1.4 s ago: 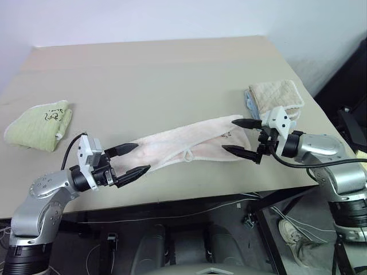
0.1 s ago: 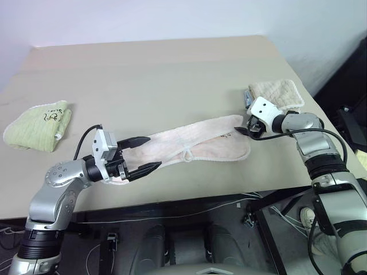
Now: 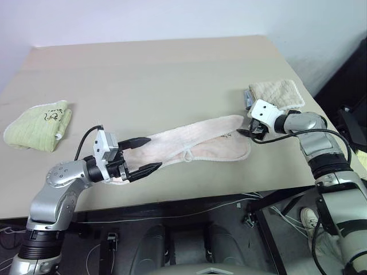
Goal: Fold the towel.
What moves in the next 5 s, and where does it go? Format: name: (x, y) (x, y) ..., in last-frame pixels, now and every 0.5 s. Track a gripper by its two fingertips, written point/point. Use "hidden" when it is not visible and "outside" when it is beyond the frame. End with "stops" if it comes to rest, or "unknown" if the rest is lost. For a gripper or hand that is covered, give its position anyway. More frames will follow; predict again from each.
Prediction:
pink towel: (180, 146) (180, 146) (180, 146) (179, 141) (174, 129) (169, 122) (169, 123) (170, 125) (171, 126) (169, 128) (167, 130)
left gripper: (151, 139)/(163, 163) (153, 140)/(164, 164) (154, 140)/(165, 164) (151, 142)/(163, 165) (133, 148)/(148, 170) (119, 151)/(137, 171) (120, 162)/(134, 184) (127, 160)/(138, 184) (134, 162)/(141, 175) (130, 167)/(136, 174) (128, 165)/(134, 178)
right gripper: (243, 131)/(236, 130) (237, 123)/(233, 124) (231, 115)/(231, 117) (225, 97)/(226, 101) (223, 59)/(223, 65) (220, 35)/(218, 42) (219, 40)/(217, 48) (221, 47)/(219, 54) (221, 51)/(219, 57) (221, 53)/(219, 60) (221, 56)/(219, 63)

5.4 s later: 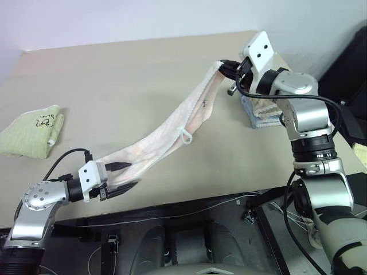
pink towel: (167, 132) (166, 133) (165, 135) (162, 133) (140, 107) (143, 66) (149, 125) (154, 149) (155, 155) (154, 149) (155, 148)
left gripper: (132, 164)/(138, 182) (131, 167)/(136, 187) (124, 163)/(128, 174) (111, 152)/(114, 154) (67, 83)/(70, 85) (65, 38)/(68, 40) (77, 134)/(80, 136) (75, 162)/(78, 164) (79, 156)/(82, 158) (87, 131)/(90, 133) (79, 122)/(87, 127)
right gripper: (220, 61)/(218, 68) (220, 62)/(218, 69) (220, 63)/(218, 70) (221, 63)/(218, 70) (223, 57)/(220, 63) (232, 42)/(228, 48) (231, 131)/(227, 135) (243, 171)/(239, 177) (244, 169)/(240, 175) (235, 140)/(231, 146) (236, 129)/(228, 141)

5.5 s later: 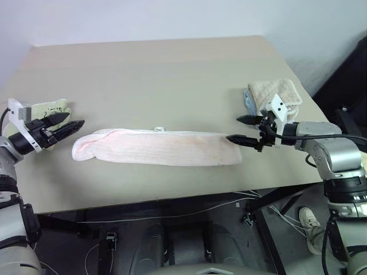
pink towel: (157, 148) (156, 149) (154, 149) (154, 149) (165, 148) (181, 147) (178, 148) (167, 148) (160, 148) stops
left gripper: (70, 113)/(85, 120) (106, 130)/(117, 144) (132, 146)/(142, 163) (135, 144)/(145, 162) (129, 136)/(142, 153) (113, 128)/(130, 142) (101, 114)/(121, 125) (99, 103)/(121, 112) (105, 104)/(126, 115) (107, 106)/(128, 117) (120, 105)/(138, 117)
right gripper: (236, 119)/(225, 137) (241, 156)/(235, 159) (234, 165)/(228, 158) (233, 156)/(227, 149) (246, 147)/(243, 144) (263, 143)/(261, 141) (253, 143)/(251, 141) (224, 142)/(221, 142) (194, 146)/(192, 147) (182, 152)/(179, 153) (193, 137)/(185, 144)

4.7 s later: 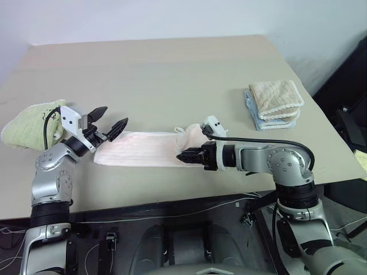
pink towel: (158, 149) (158, 149) (158, 149) (157, 149) (157, 149) (157, 149) (157, 150) (159, 150) (162, 150) (166, 149) (174, 150)
left gripper: (108, 107)/(128, 118) (128, 104)/(145, 116) (190, 120)/(192, 122) (189, 149)/(192, 151) (157, 138)/(163, 139) (126, 127)/(134, 126) (106, 147)/(110, 144) (103, 157)/(106, 154) (110, 147)/(112, 145) (121, 140)/(123, 138) (140, 139)/(142, 138)
right gripper: (180, 154)/(176, 156) (201, 126)/(192, 135) (203, 124)/(201, 125) (197, 128)/(196, 129) (196, 123)/(191, 129) (195, 119)/(186, 130) (192, 125)/(182, 140) (199, 132)/(191, 151) (204, 130)/(196, 151) (207, 130)/(198, 149) (211, 129)/(201, 148)

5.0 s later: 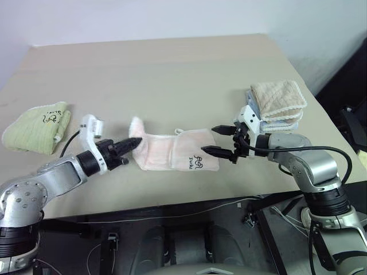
pink towel: (174, 150) (186, 146) (190, 147) (190, 147) (191, 147) (190, 147) (189, 151) (189, 150) (191, 150) (194, 150) (198, 150)
left gripper: (140, 139)/(142, 138) (188, 137)/(190, 138) (208, 150)/(211, 151) (193, 135)/(206, 144) (169, 119)/(174, 123) (186, 136)/(189, 137) (173, 167)/(175, 168) (167, 164)/(170, 166) (147, 136)/(157, 143) (173, 147)/(179, 144) (192, 150)/(196, 149)
right gripper: (211, 129)/(201, 148) (220, 123)/(206, 139) (247, 111)/(228, 122) (247, 111)/(227, 121) (206, 112)/(202, 116) (197, 120)/(194, 122) (200, 146)/(198, 148) (198, 141)/(190, 150) (210, 136)/(201, 155) (221, 139)/(212, 158) (229, 136)/(217, 154)

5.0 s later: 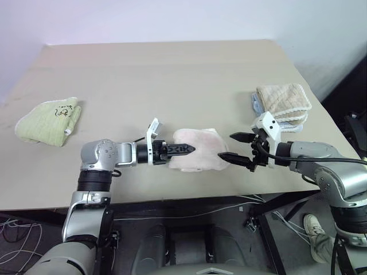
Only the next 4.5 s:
pink towel: (198, 150) (185, 136) (171, 122) (121, 98) (38, 87) (25, 103) (24, 115) (21, 119) stops
left gripper: (192, 150)/(196, 149) (178, 134)/(181, 133) (163, 119)/(166, 118) (113, 90)/(115, 88) (32, 80)/(34, 76) (14, 102)/(16, 98) (17, 126)/(19, 117) (19, 144)/(17, 126) (69, 150)/(73, 142) (112, 136)/(126, 149)
right gripper: (229, 136)/(217, 154) (231, 134)/(218, 151) (232, 132)/(218, 148) (230, 131)/(216, 148) (222, 132)/(210, 148) (223, 133)/(211, 149) (224, 135)/(212, 152) (224, 134)/(212, 150) (221, 131)/(209, 149) (219, 125)/(207, 143)

